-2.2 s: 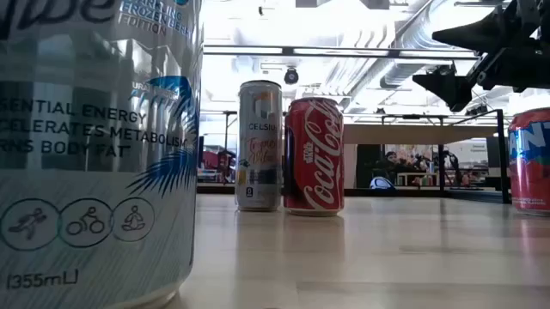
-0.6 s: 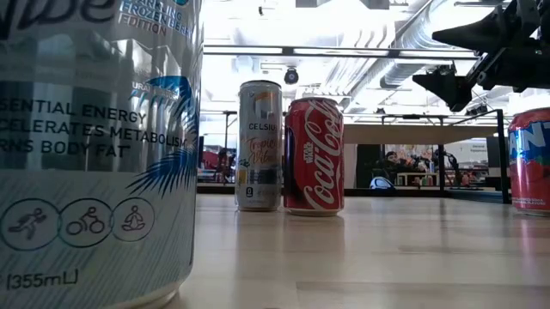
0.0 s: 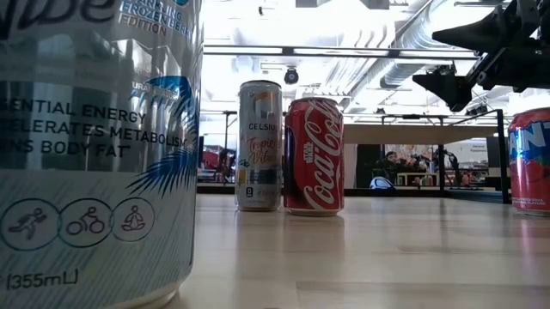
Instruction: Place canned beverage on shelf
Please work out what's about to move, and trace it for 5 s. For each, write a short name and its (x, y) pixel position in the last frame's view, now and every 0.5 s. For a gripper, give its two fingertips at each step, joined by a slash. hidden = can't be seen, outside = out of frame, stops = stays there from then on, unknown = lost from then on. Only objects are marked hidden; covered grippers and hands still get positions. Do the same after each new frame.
robot's left gripper: (152, 93)/(155, 89) (152, 93)/(155, 89) (152, 93)/(155, 89) (152, 93)/(155, 89) (151, 95)/(156, 87) (154, 93)/(156, 73) (124, 79)/(134, 57) (112, 89)/(130, 69) (103, 96)/(126, 78) (147, 98)/(165, 82) (150, 86)/(177, 79)

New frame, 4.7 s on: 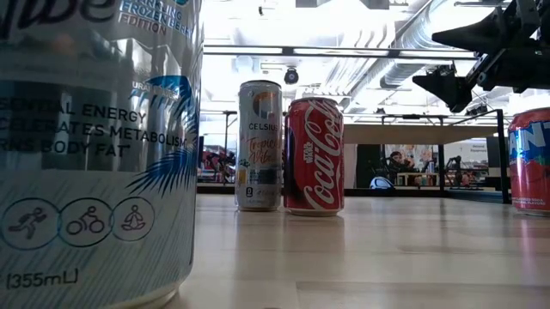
robot's left gripper: (153, 109)/(176, 96) (142, 90)/(171, 86) (142, 117)/(172, 117) (142, 122)/(171, 122) (144, 136)/(174, 136) (144, 136)/(173, 136) (147, 134)/(163, 135) (154, 125)/(161, 125) (154, 124)/(166, 124) (157, 126)/(184, 125) (155, 139)/(185, 138)

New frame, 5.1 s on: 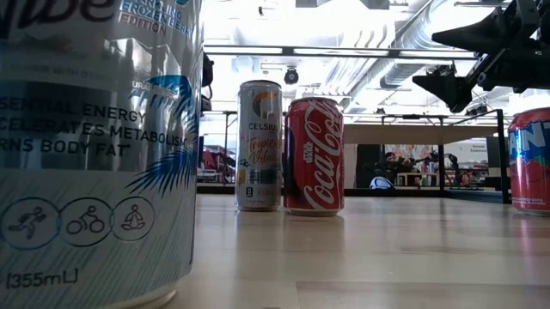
red Fanta can: hidden hidden hidden hidden hidden hidden (197, 115) (211, 104) (229, 90) (246, 80) (259, 109)
robot's left gripper: (155, 139)/(185, 138) (155, 140)/(184, 138) (161, 144)/(182, 142) (158, 141)/(178, 139) (161, 128)/(180, 127) (163, 124)/(182, 123) (177, 91)/(196, 89) (193, 75)/(212, 71) (218, 63)/(235, 57) (230, 54)/(248, 46) (244, 82)/(262, 76)

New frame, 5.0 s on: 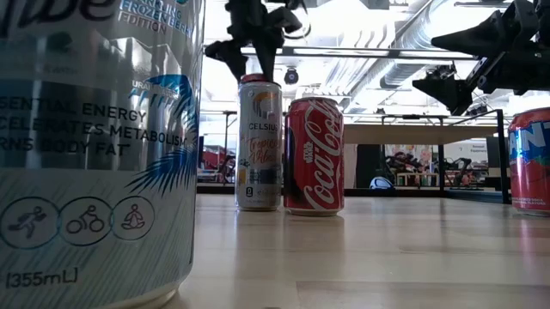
robot's left gripper: (244, 82)/(262, 76) (250, 107)/(270, 104) (257, 125)/(277, 123) (257, 124)/(279, 120) (253, 115)/(275, 112) (261, 122)/(283, 118) (259, 128)/(281, 126) (256, 129)/(284, 126) (253, 99)/(284, 92) (209, 54)/(246, 49) (207, 37)/(250, 13)
robot's right gripper: (430, 48)/(411, 86) (430, 50)/(411, 87) (429, 53)/(411, 90) (429, 53)/(411, 91) (429, 57)/(412, 94) (429, 60)/(412, 96) (429, 61)/(412, 98) (429, 62)/(412, 98) (429, 62)/(412, 98) (429, 62)/(412, 98) (429, 70)/(413, 105)

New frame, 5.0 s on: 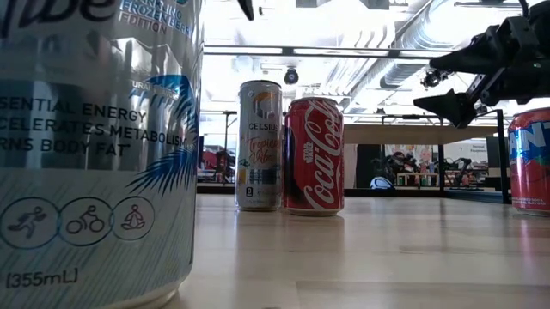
slim white and orange Celsius can: (259, 146) (259, 146) (259, 146) (260, 146) (267, 146) (273, 142) (273, 77) (303, 44) (307, 62) (309, 84) (309, 95)
red Coca-Cola can: (314, 157) (314, 157) (314, 157) (314, 157) (315, 157) (331, 156) stops
robot's left gripper: (207, 37)/(250, 13) (236, 60)/(283, 39) (240, 71)/(286, 55) (242, 91)/(289, 83) (243, 112)/(285, 105) (256, 103)/(287, 96) (262, 45)/(291, 36) (294, 19)/(317, 8) (299, 41)/(317, 34) (302, 71)/(318, 65) (302, 76)/(317, 70)

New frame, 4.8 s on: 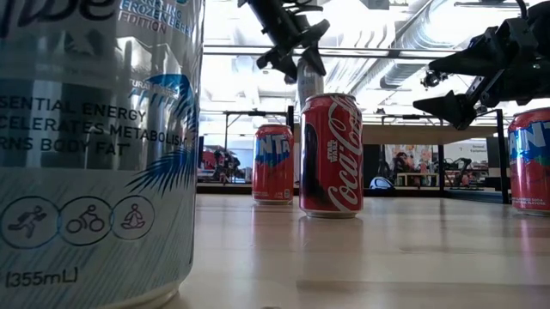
robot's left gripper: (303, 76)/(317, 70) (302, 76)/(317, 70) (300, 78)/(313, 72) (299, 77)/(312, 71) (305, 85)/(318, 80) (299, 82)/(312, 77) (298, 82)/(312, 76) (298, 82)/(314, 75) (298, 81)/(315, 74) (298, 80)/(316, 72) (286, 86)/(306, 79)

